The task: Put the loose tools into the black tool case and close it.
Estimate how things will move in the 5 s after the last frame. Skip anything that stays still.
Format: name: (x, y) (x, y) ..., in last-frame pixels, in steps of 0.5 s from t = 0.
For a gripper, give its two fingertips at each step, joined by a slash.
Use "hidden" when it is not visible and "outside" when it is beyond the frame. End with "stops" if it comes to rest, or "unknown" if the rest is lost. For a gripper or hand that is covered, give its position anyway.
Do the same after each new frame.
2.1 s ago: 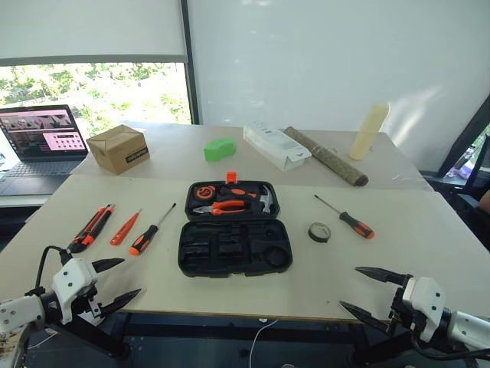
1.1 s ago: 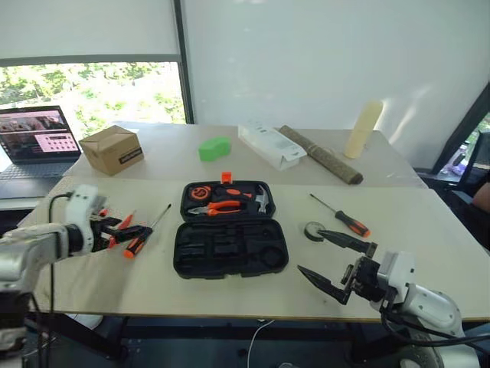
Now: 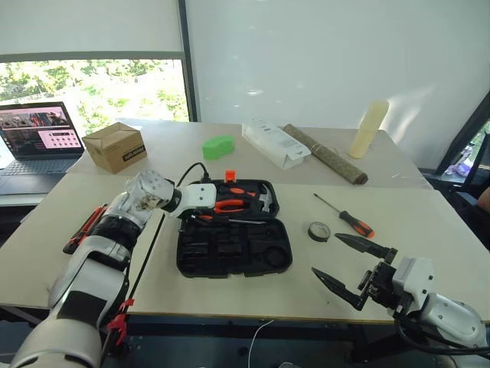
orange and black screwdriver: (348, 219) (348, 219) (348, 219) (348, 219) (348, 219) (348, 219) (348, 219) (350, 219) (352, 218) (332, 214) (260, 216)
left gripper: (210, 217)/(208, 224) (211, 221)/(210, 227) (214, 223)/(212, 231) (217, 222)/(214, 230) (219, 224)/(216, 232) (221, 226)/(218, 233) (192, 221)/(192, 239) (170, 224)/(176, 251) (190, 222)/(196, 249) (183, 229)/(188, 258) (163, 237)/(170, 265)
right gripper: (334, 235)/(312, 268) (336, 234)/(312, 266) (334, 235)/(310, 266) (335, 238)/(310, 269) (344, 241)/(318, 269) (353, 245)/(325, 270) (396, 245)/(364, 264) (396, 226)/(374, 238) (351, 216)/(353, 223) (337, 215)/(336, 222) (266, 211)/(266, 220)

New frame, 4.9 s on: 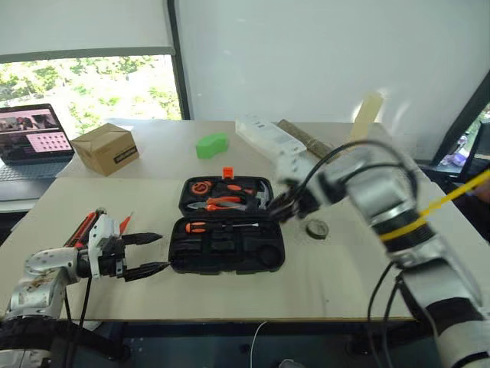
orange and black flathead screwdriver: (218, 226) (224, 226) (225, 226) (223, 227) (221, 228) (223, 228) (225, 228) stops
orange and black screwdriver: (264, 212) (249, 227) (251, 233) (248, 234) (245, 235) (245, 235) (247, 235) stops
orange voltage tester pen: (122, 228) (125, 228) (125, 228) (125, 228) (125, 228) (125, 228) (125, 228) (124, 232) (125, 232) (192, 214) (213, 238)
left gripper: (163, 236)/(171, 264) (162, 242)/(169, 270) (163, 243)/(170, 271) (162, 242)/(169, 270) (162, 241)/(170, 269) (115, 251)/(133, 268) (56, 263)/(87, 265) (94, 232)/(121, 233) (121, 232)/(129, 234) (185, 212)/(188, 222) (204, 232)/(203, 241)
right gripper: (269, 207)/(269, 217) (257, 224)/(256, 232) (261, 228)/(260, 236) (263, 226)/(264, 234) (251, 231)/(250, 238) (277, 230)/(270, 248) (311, 229)/(298, 260) (307, 226)/(294, 262) (306, 230)/(292, 266) (321, 232)/(305, 265) (322, 235)/(303, 269)

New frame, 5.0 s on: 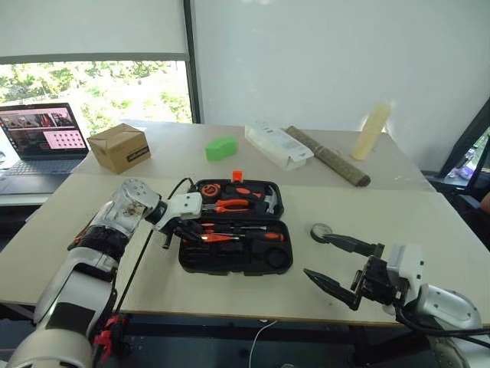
left gripper: (204, 232)/(203, 241) (209, 235)/(207, 244) (214, 238)/(212, 247) (216, 226)/(214, 233) (220, 240)/(217, 244) (221, 240)/(218, 243) (219, 236)/(216, 241) (216, 236)/(213, 240) (163, 248)/(172, 252) (38, 275)/(77, 278) (75, 235)/(103, 235)
right gripper: (322, 235)/(303, 269) (322, 235)/(303, 268) (322, 235)/(302, 268) (315, 238)/(298, 272) (315, 239)/(297, 273) (315, 242)/(297, 275) (314, 244)/(296, 277) (314, 245)/(296, 278) (312, 243)/(296, 277) (310, 235)/(295, 271) (305, 233)/(290, 268)

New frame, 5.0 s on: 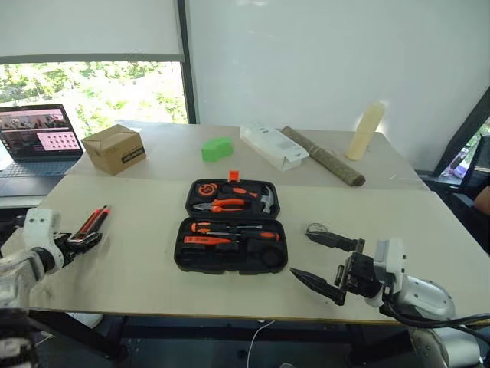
orange and black utility knife: (88, 230) (94, 228) (171, 237) (223, 248) (224, 252) (225, 255) stops
left gripper: (75, 235)/(103, 235) (93, 229)/(103, 232) (165, 232)/(168, 243) (214, 240)/(210, 256) (217, 243)/(211, 261) (227, 218)/(221, 245) (228, 245)/(225, 248) (225, 247)/(221, 251) (216, 247)/(213, 253) (192, 236)/(192, 254) (173, 228)/(177, 258)
right gripper: (305, 233)/(290, 268) (305, 236)/(289, 271) (315, 242)/(297, 277) (322, 247)/(302, 280) (320, 248)/(301, 280) (318, 242)/(299, 274) (318, 243)/(299, 275) (320, 246)/(301, 277) (331, 249)/(311, 279) (329, 235)/(312, 261) (328, 225)/(312, 248)

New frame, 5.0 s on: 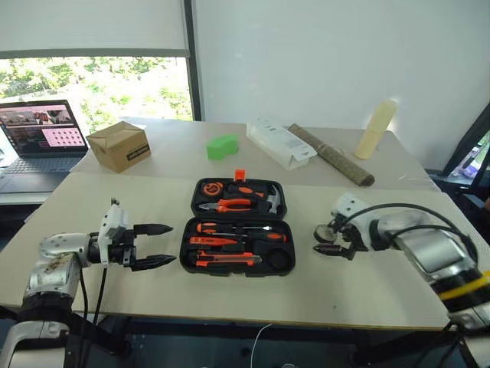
black tool case: (237, 227) (237, 227) (237, 227) (237, 227) (237, 227) (236, 229) (232, 233) (230, 240) (228, 240) stops
orange and black flathead screwdriver: (229, 226) (229, 226) (229, 226) (229, 226) (229, 226) (228, 228) (224, 232) (222, 238) (220, 239) stops
orange and black screwdriver: (251, 235) (251, 235) (251, 235) (251, 235) (251, 235) (250, 236) (247, 240) (246, 247) (243, 248) stops
orange voltage tester pen: (214, 240) (214, 240) (214, 240) (214, 240) (214, 240) (213, 242) (209, 246) (206, 254) (204, 254) stops
orange and black utility knife: (224, 258) (224, 258) (224, 258) (224, 258) (224, 258) (222, 260) (218, 264) (217, 274) (214, 272) stops
black tape roll: (325, 235) (322, 229) (286, 243) (278, 255) (277, 257) (275, 259) (272, 263) (273, 271) (269, 271) (270, 275) (267, 272)
left gripper: (173, 228)/(177, 258) (176, 229)/(180, 259) (186, 229)/(190, 261) (190, 228)/(194, 260) (173, 221)/(180, 245) (154, 218)/(162, 227) (166, 234)/(169, 242) (177, 254)/(175, 259) (152, 238)/(164, 245) (191, 208)/(191, 212) (187, 211)/(187, 215)
right gripper: (328, 225)/(312, 248) (321, 222)/(312, 236) (286, 237)/(279, 254) (277, 249)/(273, 265) (285, 241)/(284, 253) (298, 232)/(295, 238) (290, 241)/(289, 246) (287, 251)/(286, 256) (292, 237)/(283, 251) (271, 211)/(270, 216) (269, 213)/(268, 219)

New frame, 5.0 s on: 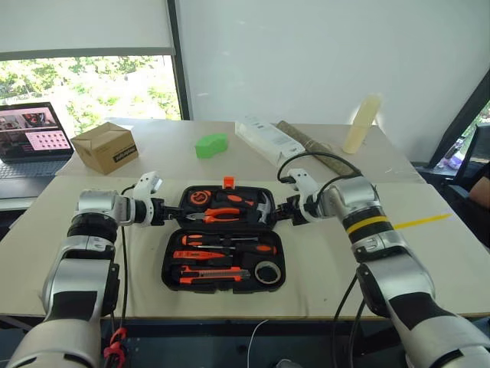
black tool case: (225, 241) (229, 227) (240, 245) (242, 260) (241, 267) (240, 273) (240, 265) (236, 251) (238, 251) (238, 250) (232, 248)
orange and black flathead screwdriver: (217, 240) (221, 234) (229, 245) hidden hidden hidden hidden hidden hidden hidden hidden
orange and black screwdriver: (241, 248) (244, 243) (254, 253) hidden hidden hidden hidden hidden hidden hidden hidden
orange voltage tester pen: (201, 255) (205, 250) (213, 261) hidden hidden hidden hidden hidden hidden hidden hidden
orange and black utility knife: (211, 274) (216, 269) (225, 282) hidden hidden hidden hidden hidden hidden hidden hidden
black tape roll: (267, 272) (272, 266) (283, 279) hidden hidden hidden hidden hidden hidden hidden hidden
left gripper: (187, 211)/(187, 215) (183, 202)/(184, 207) (182, 221)/(184, 226) (180, 234)/(182, 239) (178, 240)/(180, 244) (176, 246)/(177, 250) (185, 234)/(186, 237) (197, 228)/(198, 232) (228, 224)/(229, 228) (235, 224)/(236, 227) (233, 222)/(234, 225)
right gripper: (269, 213)/(268, 219) (279, 203)/(279, 208) (295, 222)/(293, 227) (296, 250)/(294, 254) (291, 282)/(289, 286) (286, 313)/(285, 317) (279, 290)/(278, 294) (279, 261)/(278, 265) (276, 284)/(275, 287) (263, 271)/(263, 274) (257, 267)/(256, 270)

